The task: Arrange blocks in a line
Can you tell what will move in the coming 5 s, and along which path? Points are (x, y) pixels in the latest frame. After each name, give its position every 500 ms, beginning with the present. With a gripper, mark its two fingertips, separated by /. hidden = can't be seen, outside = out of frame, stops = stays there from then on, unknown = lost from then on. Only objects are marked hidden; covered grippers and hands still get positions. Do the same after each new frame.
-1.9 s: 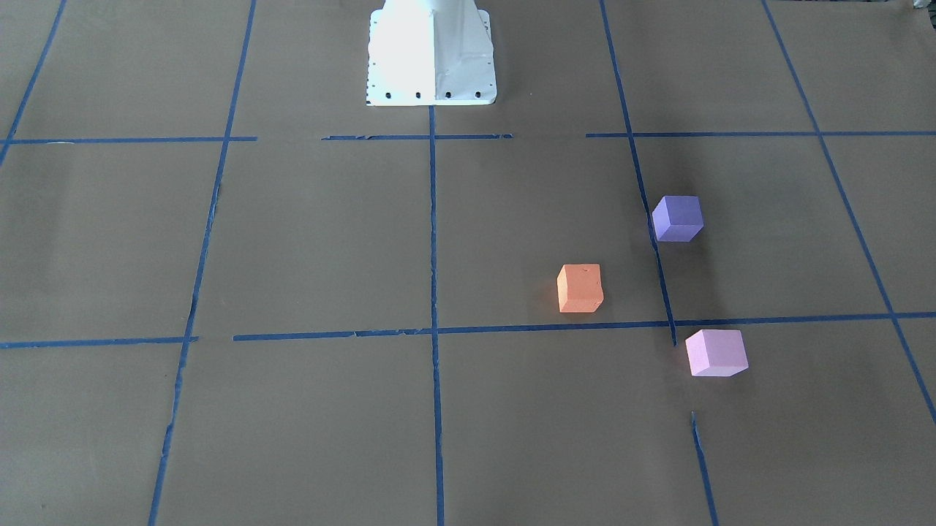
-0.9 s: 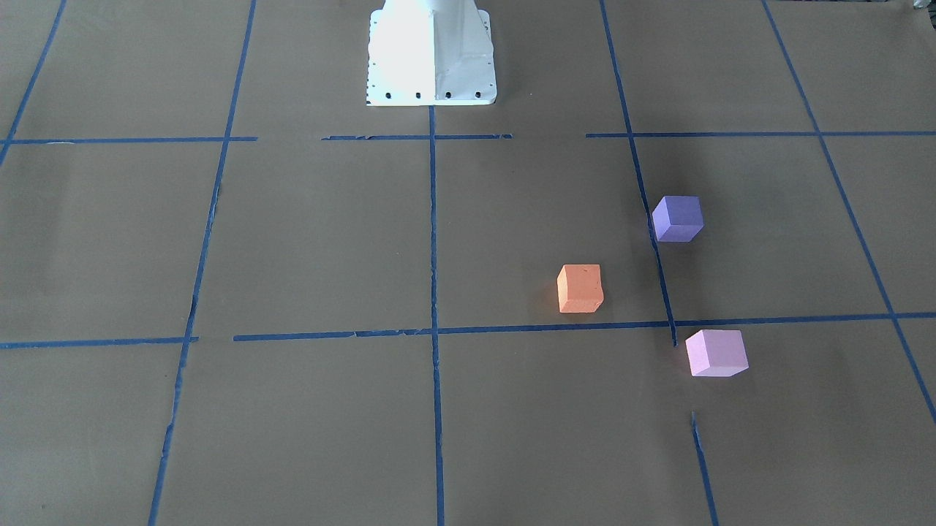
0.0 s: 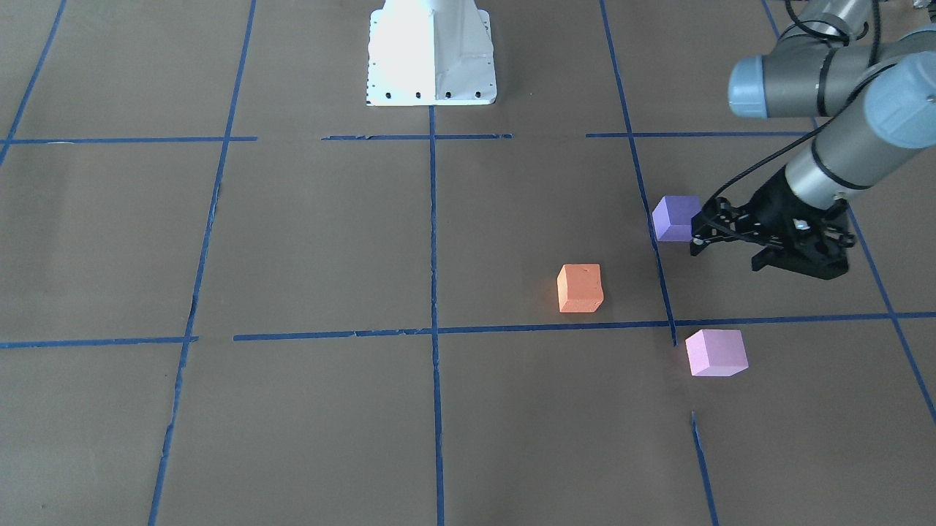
orange block: (579, 288) (579, 288) (579, 288) (579, 288) (579, 288) (579, 288) (579, 288) (585, 289) (596, 291) (630, 292) (677, 290)
robot's left gripper: (753, 266)/(696, 251) (664, 271)/(609, 257) (631, 271)/(578, 263) (607, 272)/(555, 266) (611, 282)/(559, 276) (609, 290)/(558, 283) (603, 292)/(553, 285) (595, 294)/(556, 288) (593, 293)/(563, 288) (688, 303)/(655, 299) (744, 296)/(713, 294)

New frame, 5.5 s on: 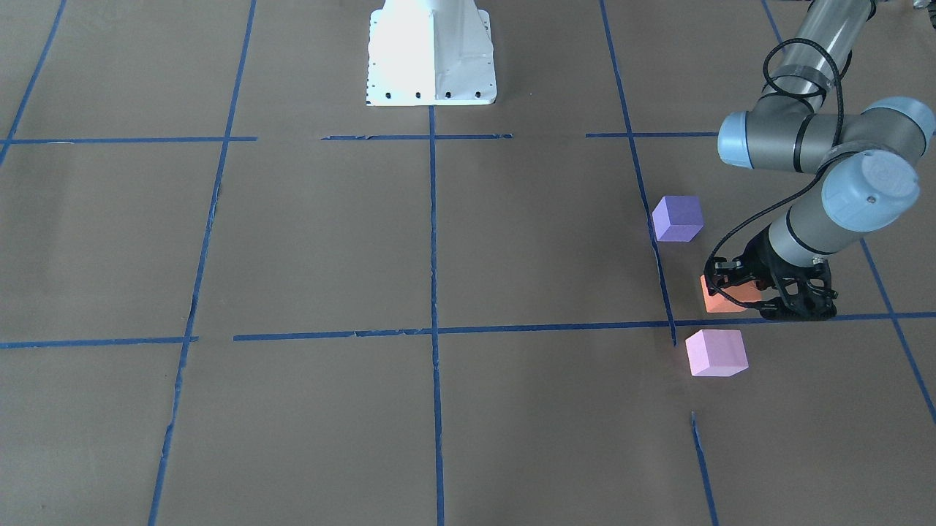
orange block: (727, 289) (715, 286) (703, 283) (694, 280) stops
robot's left gripper: (739, 293)/(709, 292) (734, 290)/(705, 289) (708, 287)/(680, 286) (706, 283)/(679, 282) (704, 280)/(677, 279) (702, 282)/(675, 281) (700, 283)/(673, 281) (710, 281)/(666, 279) (710, 269)/(662, 264) (752, 246)/(700, 241) (824, 253)/(767, 245)

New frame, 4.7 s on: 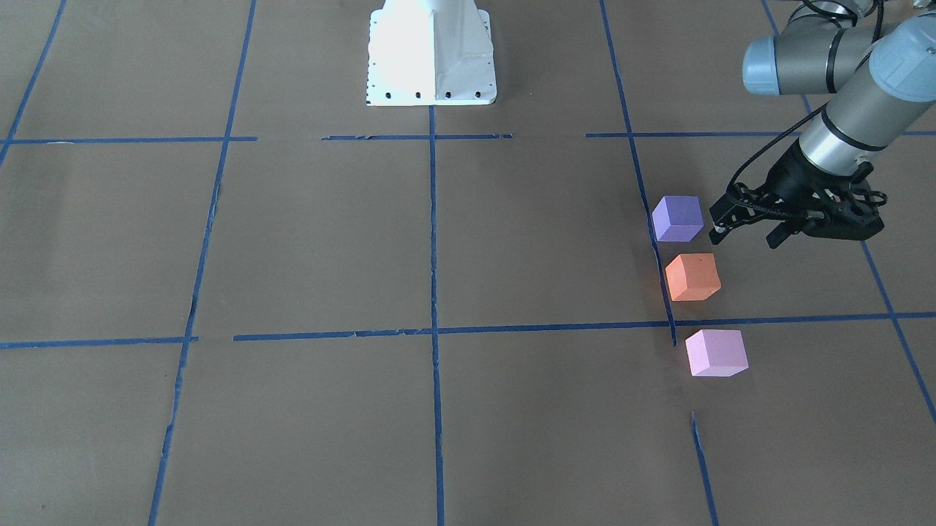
robot's left gripper: (769, 246)/(715, 241) (892, 255)/(831, 243) outside outside outside outside outside outside outside outside outside

